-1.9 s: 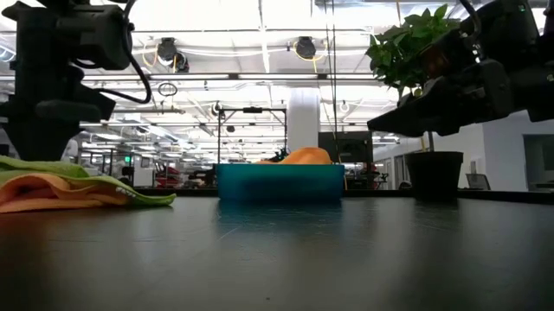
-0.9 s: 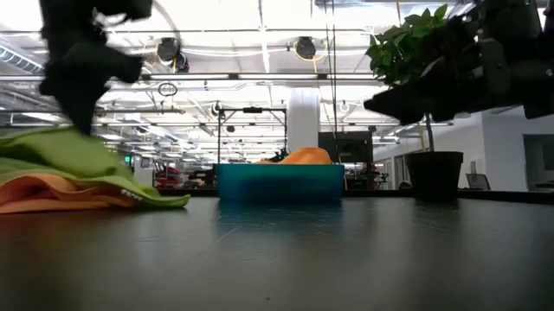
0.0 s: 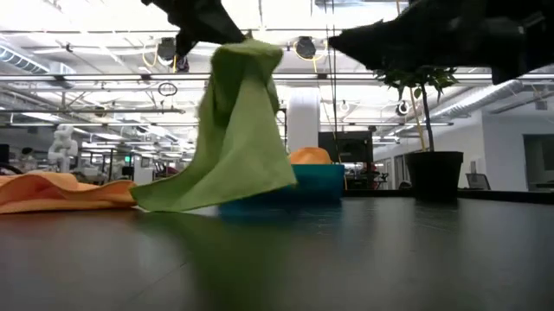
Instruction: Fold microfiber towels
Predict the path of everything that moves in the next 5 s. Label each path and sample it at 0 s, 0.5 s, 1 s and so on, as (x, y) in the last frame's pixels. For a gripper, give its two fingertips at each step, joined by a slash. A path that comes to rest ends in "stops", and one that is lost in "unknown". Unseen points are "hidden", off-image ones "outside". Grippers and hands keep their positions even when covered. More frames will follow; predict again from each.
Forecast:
green microfiber towel: (232, 143) (238, 147) (241, 144) (240, 138) (238, 130) (266, 105) (308, 91) (310, 134) (315, 171) (316, 170) (322, 169)
left gripper: (241, 42)/(247, 40) (255, 51)/(260, 48) (256, 50)/(261, 47) (244, 40)/(249, 36) (223, 22)/(227, 18) (210, 12)/(215, 8) outside outside (198, 119)/(203, 115) (190, 115)/(196, 111) (177, 125)/(183, 121)
right gripper: (330, 45)/(328, 40) (294, 73)/(295, 61) (280, 67)/(286, 58) (299, 59)/(304, 53) (335, 50)/(338, 43) (356, 45)/(358, 37) outside outside (411, 135)/(409, 130) (437, 118)/(435, 112) (469, 126)/(467, 119)

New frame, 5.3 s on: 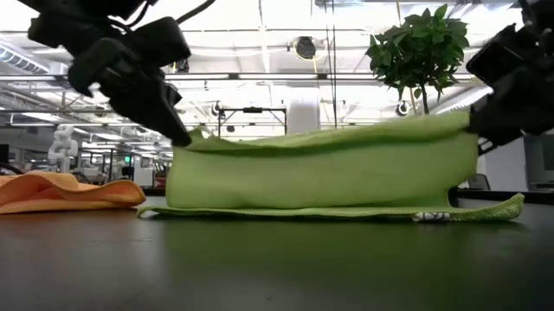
green microfiber towel: (327, 176) (323, 177) (319, 178) (316, 179) (319, 179) (318, 186) (315, 196) (315, 196) (315, 196) (310, 198) (307, 200)
left gripper: (185, 146)/(191, 142) (211, 131)/(216, 127) (219, 130)/(224, 126) (202, 151)/(208, 147) (195, 153)/(201, 148) (184, 165)/(190, 161) (184, 178)/(189, 173) (205, 168)/(211, 163) (227, 157)/(232, 154) (234, 145)/(239, 141) (229, 162)/(234, 159)
right gripper: (467, 131)/(466, 125) (430, 125)/(428, 120) (413, 130)/(411, 125) (428, 149)/(426, 144) (441, 152)/(440, 146) (456, 162)/(452, 153) (458, 178)/(449, 167) (437, 183)/(431, 175) (417, 188)/(413, 183) (401, 191)/(397, 185) (399, 184)/(395, 179)

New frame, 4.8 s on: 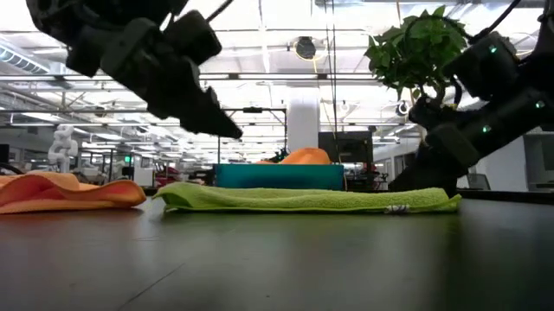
green microfiber towel: (307, 200) (307, 200) (312, 200) (331, 200) (331, 200) (331, 200) (331, 200) (335, 200) (336, 198) (334, 193) (332, 191)
left gripper: (237, 138)/(242, 134) (221, 185)/(227, 181) (221, 188)/(228, 184) (235, 165)/(242, 161) (205, 189)/(221, 177) (201, 193)/(224, 179) (220, 205)/(242, 189) (232, 198)/(244, 191) (244, 181)/(249, 171) (253, 158)/(257, 148) (258, 144)/(262, 134)
right gripper: (392, 192)/(388, 187) (407, 181)/(403, 175) (419, 203)/(413, 194) (416, 188)/(412, 181) (398, 145)/(394, 139) (387, 139)/(383, 134) (380, 125)/(376, 119) (385, 121)/(382, 115) (384, 141)/(363, 143) (369, 165)/(350, 160) (346, 194)/(327, 178)

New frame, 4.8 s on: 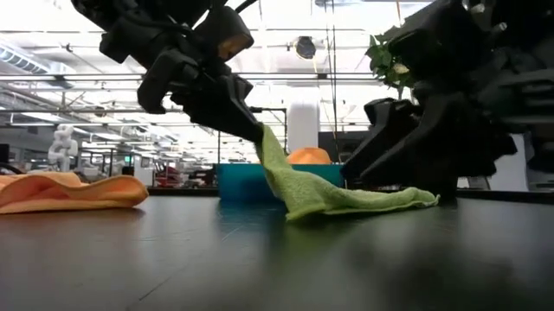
green microfiber towel: (333, 190) (329, 192) (327, 193) (325, 185) (339, 119) (359, 161) (362, 186) (351, 193) (343, 199) stops
left gripper: (259, 143)/(263, 133) (255, 146)/(261, 136) (253, 149)/(258, 138) (232, 168)/(238, 160) (185, 75)/(191, 64) (241, 118)/(249, 111) (263, 177)/(270, 172) (266, 154)/(272, 150) (273, 132)/(278, 128) (290, 114)/(296, 109) (292, 89)/(298, 84)
right gripper: (359, 181)/(341, 172) (319, 221)/(299, 189) (296, 215)/(296, 198) (341, 203)/(342, 184) (461, 89)/(461, 79) (428, 136)/(423, 126) (406, 177)/(402, 170) (394, 168)/(390, 163) (380, 161)/(376, 156) (362, 159)/(358, 155) (351, 162)/(347, 157)

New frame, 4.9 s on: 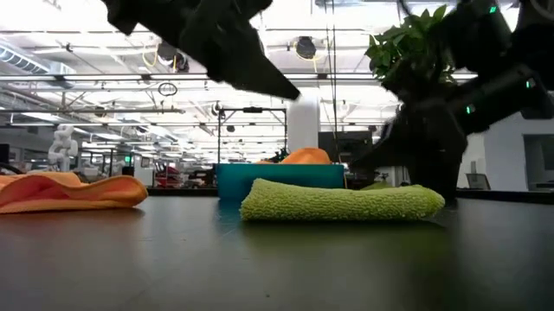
left gripper: (294, 99)/(300, 94) (281, 47)/(286, 41) (273, 16)/(278, 10) outside outside outside outside outside (231, 14)/(236, 8) (226, 66)/(232, 59) (232, 124)/(238, 118)
right gripper: (352, 170)/(348, 165) (347, 130)/(344, 125) (340, 103)/(337, 97) (332, 99)/(329, 94) (331, 98)/(328, 92) (335, 101)/(332, 93) (340, 112)/(338, 106) (344, 107)/(340, 100) (361, 99)/(358, 92) (371, 105)/(368, 98) (332, 135)/(329, 128)

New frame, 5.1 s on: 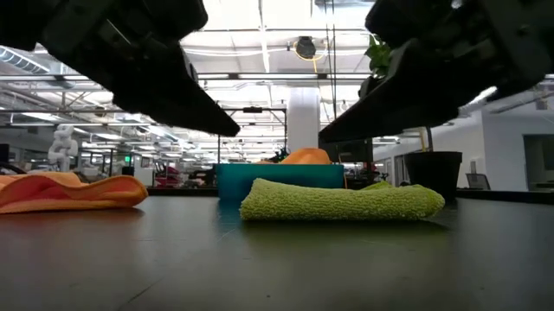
green microfiber towel: (342, 201) (342, 201) (342, 201) (344, 201) (349, 202) (347, 200) (337, 193) (326, 187) (322, 187) (295, 148) (274, 115)
left gripper: (234, 136)/(240, 130) (256, 112)/(262, 106) (234, 119)/(261, 113) (257, 216)/(282, 168) (267, 220)/(281, 180) (273, 215)/(280, 184) (272, 198)/(279, 177) (271, 181)/(278, 169) (263, 182)/(270, 172) (247, 113)/(253, 104) (243, 76)/(248, 70)
right gripper: (322, 143)/(319, 135) (319, 141)/(315, 133) (313, 127)/(307, 120) (315, 127)/(311, 119) (322, 129)/(316, 120) (332, 143)/(326, 129) (348, 174)/(342, 151) (364, 205)/(358, 172) (370, 210)/(376, 177) (332, 117)/(330, 104) (307, 88)/(303, 83)

